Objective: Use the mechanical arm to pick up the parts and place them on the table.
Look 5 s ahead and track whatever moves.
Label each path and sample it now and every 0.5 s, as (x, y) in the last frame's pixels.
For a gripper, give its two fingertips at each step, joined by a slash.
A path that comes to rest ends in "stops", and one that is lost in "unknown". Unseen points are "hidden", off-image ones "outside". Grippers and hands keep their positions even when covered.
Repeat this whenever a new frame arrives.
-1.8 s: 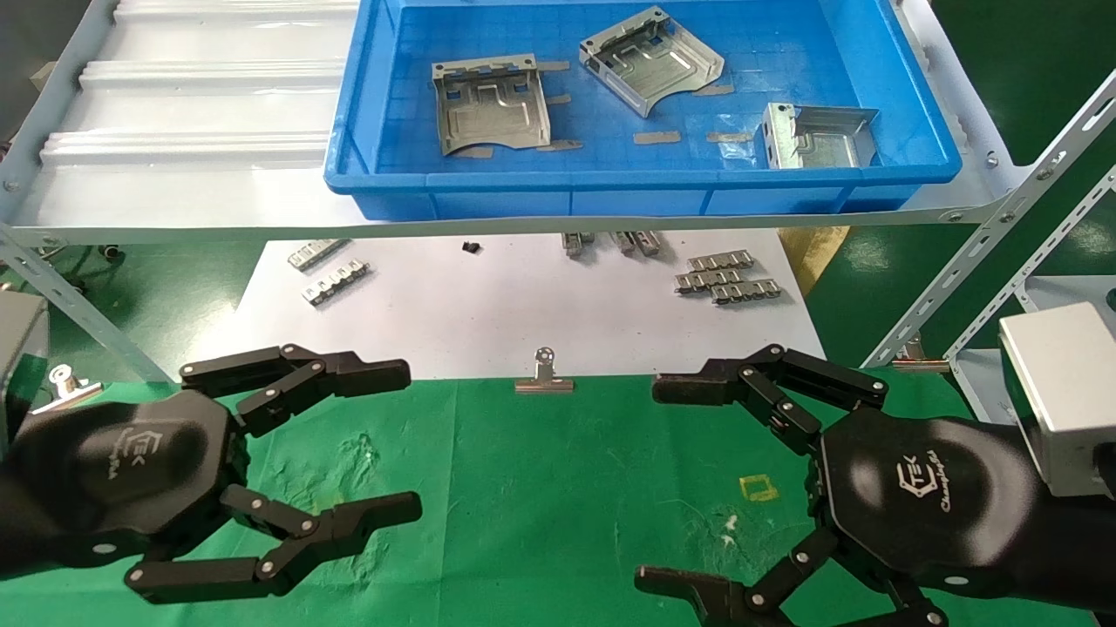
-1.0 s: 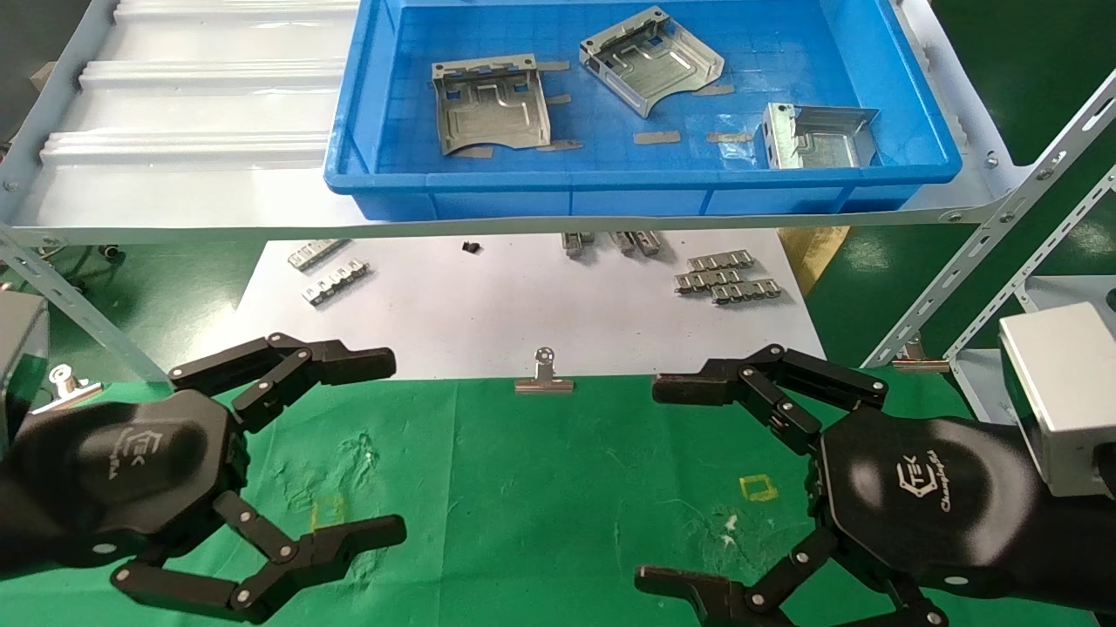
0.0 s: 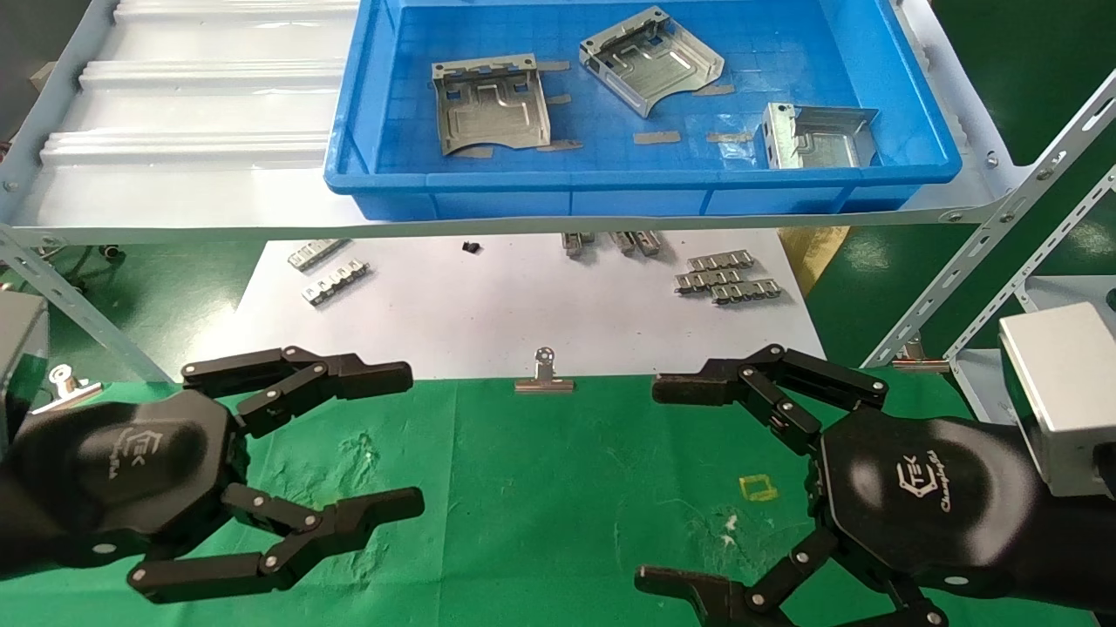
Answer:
silver sheet-metal bracket: (650, 61) (650, 61) (650, 61) (650, 61) (650, 61) (650, 61) (654, 59) (660, 41) (672, 2) (705, 37) (740, 223)
robot's left gripper: (395, 457)/(387, 347) (407, 425)/(402, 369) (410, 402)/(408, 389) (410, 399)/(409, 392) (410, 399)/(409, 392) (410, 399)/(409, 392) (410, 399)/(409, 392) (410, 399)/(409, 391) (408, 420)/(404, 373) (397, 452)/(390, 350) (387, 469)/(379, 340)
robot's right gripper: (658, 599)/(661, 439) (647, 509)/(660, 368) (603, 141)/(652, 69) (604, 89)/(658, 42) (598, 95)/(646, 57) (597, 93)/(627, 73) (602, 93)/(611, 87) (608, 73)/(611, 70) (631, 43)/(634, 40) (679, 102)/(680, 98) (729, 241)/(729, 235)

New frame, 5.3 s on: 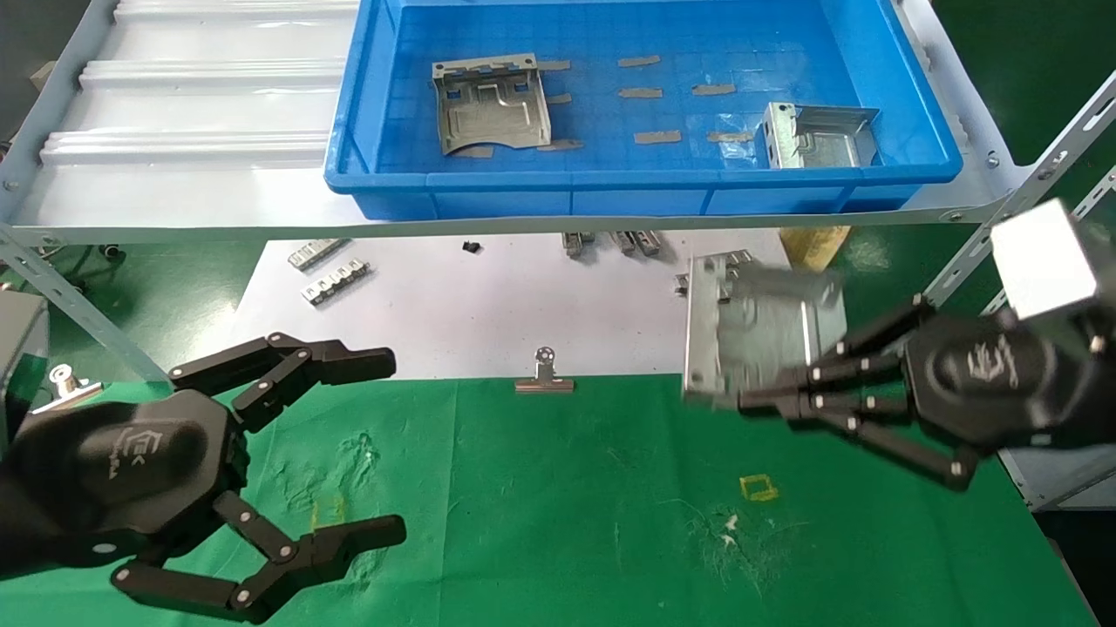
silver sheet-metal bracket: (762, 334) (793, 489) (774, 453) (774, 462) stops
robot's right gripper: (754, 408)/(753, 402) (787, 544)/(786, 539) (780, 523)/(779, 519) (783, 523)/(781, 519) (768, 515)/(765, 496) (751, 506)/(749, 454) (721, 524)/(720, 446) (671, 524)/(676, 434) (649, 524)/(657, 420) (651, 556)/(658, 423) (660, 613)/(661, 445)

